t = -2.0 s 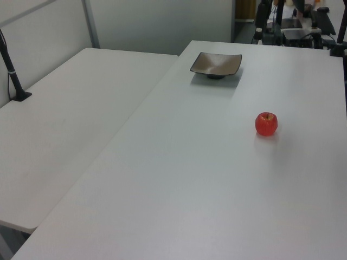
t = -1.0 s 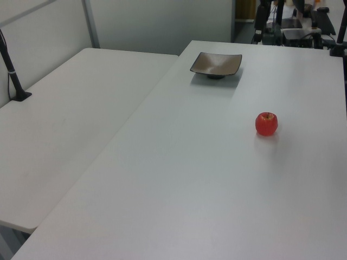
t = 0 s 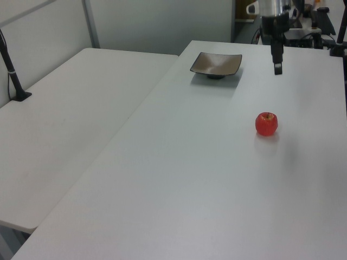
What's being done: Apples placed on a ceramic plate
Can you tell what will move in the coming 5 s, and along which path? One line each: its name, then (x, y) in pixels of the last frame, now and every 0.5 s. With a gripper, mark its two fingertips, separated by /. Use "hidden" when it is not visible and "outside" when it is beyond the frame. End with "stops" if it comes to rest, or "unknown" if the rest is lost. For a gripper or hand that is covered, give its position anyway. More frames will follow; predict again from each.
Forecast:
red apple: (266, 124) (266, 124) (266, 124) (266, 124) (266, 124) (266, 124) (266, 124) (260, 105) (252, 72) (252, 49) (249, 41)
gripper: (278, 66)/(278, 75) (279, 89)/(281, 101) (273, 100)/(274, 115) (268, 108)/(269, 123) (268, 113)/(269, 129) (269, 117)/(270, 133) (269, 120)/(270, 132) (265, 110)/(265, 122) (257, 70)/(254, 80) (257, 47)/(252, 55) (254, 42)/(250, 49)

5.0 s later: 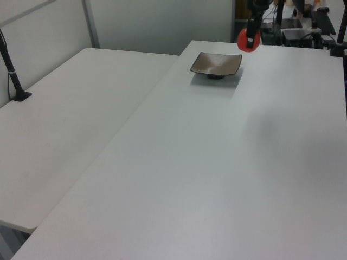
red apple: (248, 40) (236, 37) (229, 42) (220, 55) (220, 60) (213, 63) (214, 64) stops
gripper: (253, 41)/(250, 48) (240, 38)/(235, 45) (233, 43)/(227, 50) (225, 55)/(218, 62) (224, 60)/(217, 67) (225, 59)/(218, 70) (226, 46)/(219, 56) (246, 19)/(237, 28) (274, 4)/(264, 9) (286, 12)/(278, 17) (275, 28)/(269, 35)

